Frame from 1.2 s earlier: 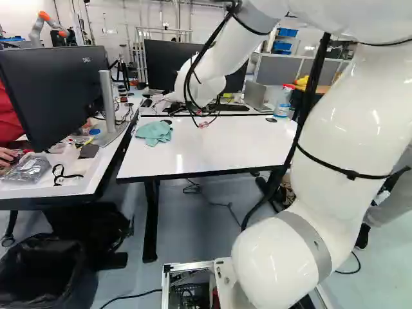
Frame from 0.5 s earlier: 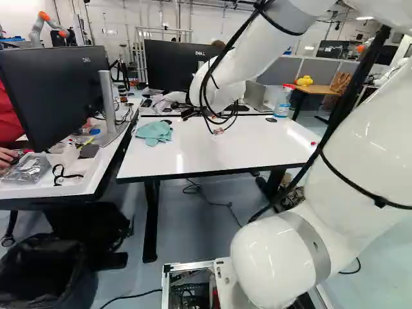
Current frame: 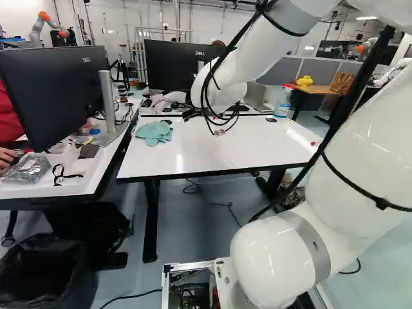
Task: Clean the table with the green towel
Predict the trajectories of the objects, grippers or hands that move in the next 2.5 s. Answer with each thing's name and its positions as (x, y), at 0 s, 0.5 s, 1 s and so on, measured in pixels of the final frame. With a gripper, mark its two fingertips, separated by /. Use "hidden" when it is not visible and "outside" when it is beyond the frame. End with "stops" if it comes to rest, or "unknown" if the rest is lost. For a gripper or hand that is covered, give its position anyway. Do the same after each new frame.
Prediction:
robot's right gripper: (187, 120)/(212, 118) (189, 122)/(215, 120) (194, 126)/(220, 124) (201, 131)/(227, 130) (207, 137)/(234, 136) (210, 140)/(238, 140)

